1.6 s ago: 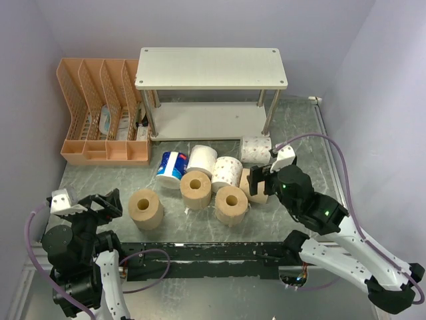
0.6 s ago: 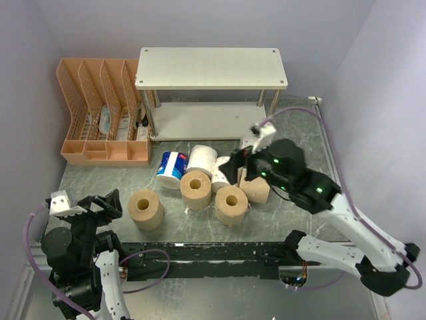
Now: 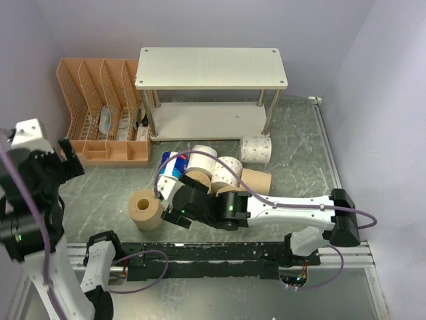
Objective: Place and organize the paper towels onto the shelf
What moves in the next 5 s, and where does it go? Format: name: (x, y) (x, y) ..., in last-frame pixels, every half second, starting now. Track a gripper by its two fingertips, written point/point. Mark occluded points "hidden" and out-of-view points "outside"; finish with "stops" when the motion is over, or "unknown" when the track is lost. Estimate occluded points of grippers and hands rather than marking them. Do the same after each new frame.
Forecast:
brown paper roll: (196, 190) (196, 190) (196, 190) (194, 190) (218, 164) (243, 134) (250, 116) (249, 113) (252, 110) (253, 106) (253, 106)
robot's left gripper: (38, 164)/(73, 155) (41, 170)/(77, 166) (46, 177)/(80, 174) (47, 178)/(81, 176) (46, 176)/(80, 175) (56, 177)/(88, 175) (54, 177)/(86, 175) (52, 178)/(85, 175) (50, 176)/(82, 171) (51, 173)/(83, 168) (61, 164)/(92, 160)
robot's right gripper: (176, 211)/(188, 188) (185, 204)/(193, 189) (185, 200)/(192, 188) (185, 194)/(186, 192) (193, 180)/(195, 178) (236, 138)/(237, 136) (240, 120)/(241, 119) (239, 116)/(240, 114) (243, 113)/(245, 112) (238, 113)/(259, 102) (248, 118)/(273, 115)

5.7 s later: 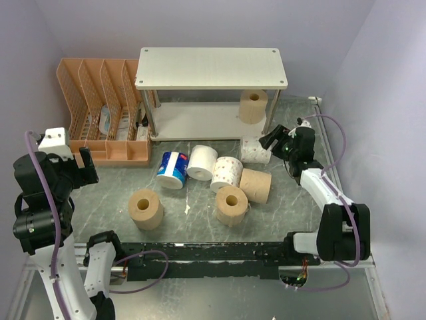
white patterned paper roll: (256, 150) (255, 149) (253, 150) (268, 116) (274, 70) (270, 54) (267, 54) stops
brown paper roll: (254, 186) (254, 186) (254, 186) (254, 186) (254, 186) (254, 186) (254, 186) (254, 186) (254, 186) (255, 185) (251, 173)
robot's right gripper: (260, 140)/(273, 147) (263, 145)/(274, 153) (261, 144)/(262, 145) (275, 112)/(277, 112) (307, 53)/(311, 53) (252, 49)/(255, 48) (247, 51)/(266, 42) (255, 85)/(289, 80) (256, 174)/(271, 189) (262, 181)/(274, 196) (267, 180)/(268, 181)

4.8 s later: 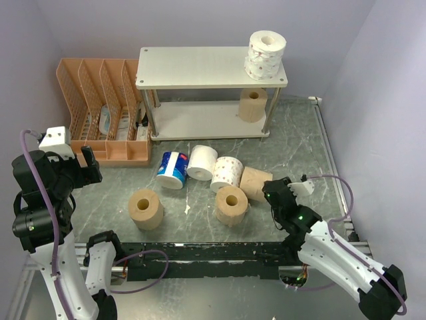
brown paper roll: (256, 184) (245, 159) (236, 132) (236, 119) stops
brown paper roll: (231, 205) (231, 205) (231, 205) (231, 205) (231, 205) (231, 205) (231, 205) (229, 186) (217, 138) (203, 111) (196, 111)
robot's left gripper: (68, 166)/(98, 162) (68, 167)/(98, 163) (60, 171)/(92, 166) (55, 173)/(87, 168) (49, 175)/(82, 171) (51, 174)/(84, 171) (60, 171)/(91, 170) (61, 172)/(93, 172) (61, 177)/(93, 177) stops
robot's right gripper: (268, 183)/(270, 187) (255, 141)/(257, 142) (226, 125)/(227, 125) (219, 117)/(220, 116) (214, 114)/(232, 104) (214, 144)/(240, 145) (235, 199)/(257, 207) (249, 204)/(251, 205) (217, 142)/(220, 142) (206, 108)/(210, 109) (204, 106)/(207, 107)

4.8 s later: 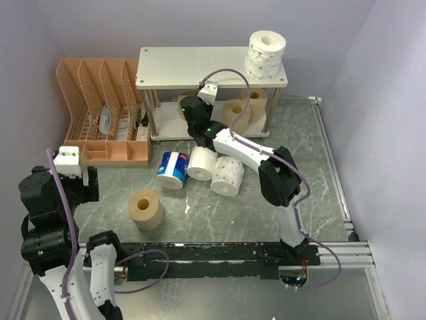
brown paper roll: (192, 109) (205, 115) (208, 116) stops
brown paper roll: (146, 209) (146, 209) (146, 209) (146, 209) (146, 209) (146, 209) (149, 200) (153, 189) (171, 140) (174, 119) (173, 116)
robot's left gripper: (59, 179)/(92, 179) (60, 178)/(92, 178) (60, 177)/(92, 178) (52, 173)/(85, 172) (33, 162)/(70, 158) (41, 176)/(76, 173) (42, 180)/(77, 177) (42, 179)/(77, 176) (44, 179)/(78, 175) (45, 177)/(79, 174) (49, 180)/(81, 176)
robot's right gripper: (201, 106)/(204, 107) (211, 110)/(216, 112) (209, 114)/(232, 120) (171, 184)/(194, 168) (159, 226)/(165, 199) (155, 226)/(151, 209) (144, 217)/(144, 216) (153, 201)/(153, 201) (178, 143)/(178, 142) (168, 115)/(169, 114) (169, 127)/(178, 108)

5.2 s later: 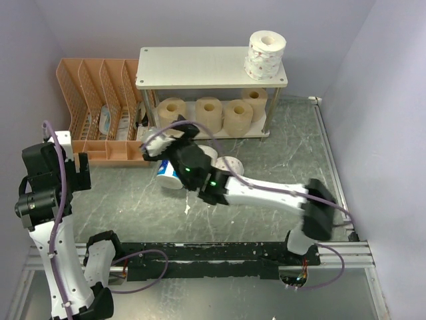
white patterned paper roll: (227, 176) (227, 176) (227, 176) (228, 171) (225, 162) (222, 107) (217, 60) (225, 55) (230, 53) (233, 50) (233, 49)
robot's right gripper: (161, 134)/(180, 115) (211, 184)/(231, 170) (228, 187)/(245, 175) (227, 181)/(233, 177) (232, 173)/(234, 173) (227, 132)/(228, 132) (233, 54)/(233, 56) (227, 34)/(226, 35) (233, 67)/(233, 69) (234, 28)/(234, 56) (196, 153)/(219, 156)

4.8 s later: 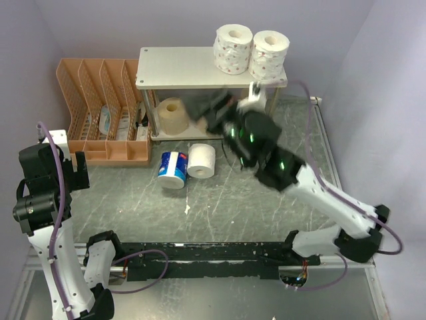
plain white paper roll: (201, 161) (201, 161) hidden (202, 157) (201, 143) (188, 108) (185, 49) (191, 39) (196, 46) stops
robot's left gripper: (47, 180)/(79, 176) (48, 180)/(80, 176) (49, 183)/(81, 179) (49, 184)/(81, 179) (49, 184)/(81, 179) (49, 183)/(81, 179) (50, 183)/(82, 179) (48, 181)/(80, 177) (48, 182)/(81, 178) (51, 184)/(83, 180) (54, 188)/(86, 185)
robot's right gripper: (185, 94)/(204, 107) (197, 183)/(218, 172) (198, 163)/(211, 153) (201, 157)/(202, 156) (209, 147)/(210, 147) (203, 120)/(203, 121) (200, 50)/(200, 52) (201, 55)/(201, 57) (186, 56)/(203, 71) (176, 201)/(195, 182) (162, 194)/(177, 173)

